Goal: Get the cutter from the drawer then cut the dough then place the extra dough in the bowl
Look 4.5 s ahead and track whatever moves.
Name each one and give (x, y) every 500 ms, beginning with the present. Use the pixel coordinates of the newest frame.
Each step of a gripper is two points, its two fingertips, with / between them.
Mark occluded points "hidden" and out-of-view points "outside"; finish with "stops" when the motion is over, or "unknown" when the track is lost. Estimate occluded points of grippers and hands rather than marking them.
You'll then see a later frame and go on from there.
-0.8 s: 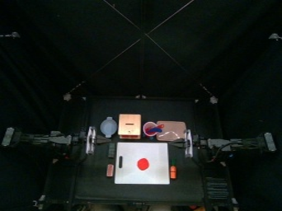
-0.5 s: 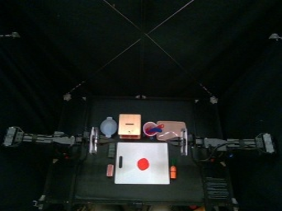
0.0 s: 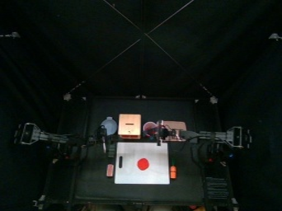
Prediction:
wooden drawer with red front: (130, 130) (130, 130) (130, 130) (130, 130) (130, 130) (130, 130) (130, 130) (130, 130) (130, 133) (130, 135)
left gripper: (120, 140)/(120, 140) (126, 140)/(126, 140) (128, 139)/(128, 139) (130, 139)/(129, 139) (131, 141)/(129, 138) (131, 141)/(128, 139) (131, 141)/(128, 139) (130, 140)/(129, 139) (132, 144)/(130, 143) (133, 147)/(131, 145)
right gripper: (143, 132)/(143, 132) (126, 124)/(126, 124) (125, 124)/(125, 124) stops

